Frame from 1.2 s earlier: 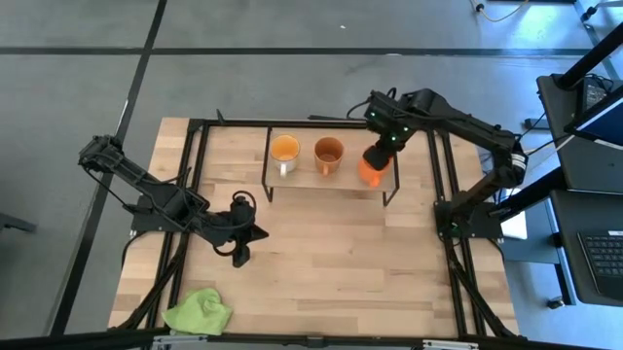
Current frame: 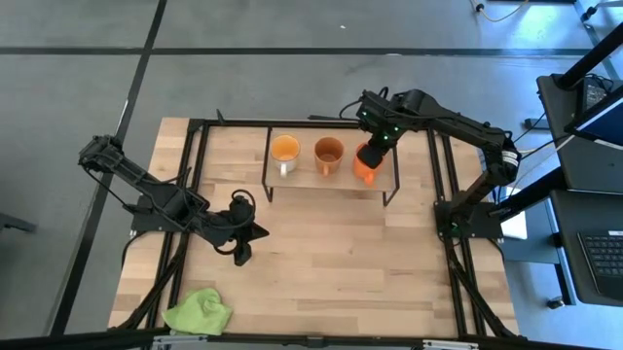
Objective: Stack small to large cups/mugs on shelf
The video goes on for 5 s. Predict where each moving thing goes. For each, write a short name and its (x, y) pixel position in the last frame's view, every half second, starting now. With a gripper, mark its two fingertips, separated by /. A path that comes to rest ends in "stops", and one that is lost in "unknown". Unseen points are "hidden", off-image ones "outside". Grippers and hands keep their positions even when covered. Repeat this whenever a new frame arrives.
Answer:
robot's left gripper: (269, 234)/(269, 234) (268, 233)/(268, 233) (273, 231)/(273, 231) (272, 227)/(272, 227) (233, 219)/(233, 219) (231, 212)/(231, 212) (229, 189)/(229, 189) (225, 178)/(225, 178) (226, 177)/(226, 177) (233, 180)/(233, 180) (239, 185)/(239, 185)
robot's right gripper: (375, 151)/(376, 150) (372, 149)/(375, 145) (369, 138)/(372, 134) (404, 156)/(406, 152) (401, 213)/(399, 207) (421, 211)/(419, 206) (417, 192)/(416, 187) (431, 178)/(431, 173) (416, 188)/(415, 183) (400, 193)/(400, 189) (400, 205)/(399, 200)

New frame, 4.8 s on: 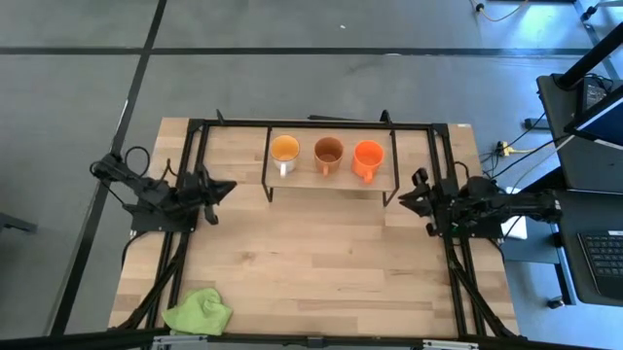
robot's right gripper: (400, 202)/(399, 198) (396, 210)/(395, 206) (394, 221)/(393, 217) stops

